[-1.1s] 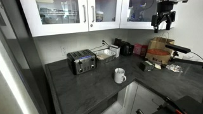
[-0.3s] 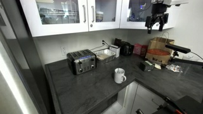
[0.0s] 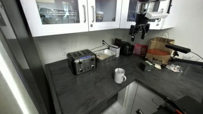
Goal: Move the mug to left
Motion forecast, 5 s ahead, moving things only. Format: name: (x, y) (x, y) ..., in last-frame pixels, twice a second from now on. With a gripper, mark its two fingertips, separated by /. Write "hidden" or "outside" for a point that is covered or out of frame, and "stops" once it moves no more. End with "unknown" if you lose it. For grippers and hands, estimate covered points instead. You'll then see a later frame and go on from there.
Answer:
white mug: (120, 76) (120, 76) (120, 76) (120, 76) (120, 76) (120, 76) (120, 76) (120, 76) (119, 76) (113, 74) (107, 73)
gripper: (142, 39)/(133, 41) (125, 54)/(116, 56) (118, 62)/(111, 64) (118, 66)/(111, 68) (118, 69)/(110, 70) (120, 72)/(112, 73) (119, 74)/(112, 75) (116, 76)/(115, 76) (115, 75)/(114, 75) (110, 72)/(109, 73) (104, 73)/(103, 73)

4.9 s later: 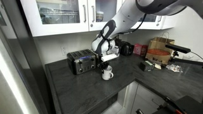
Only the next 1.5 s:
gripper: (104, 72)/(103, 73) (102, 74)/(101, 75) (102, 72)/(98, 75) (104, 64)/(97, 68)

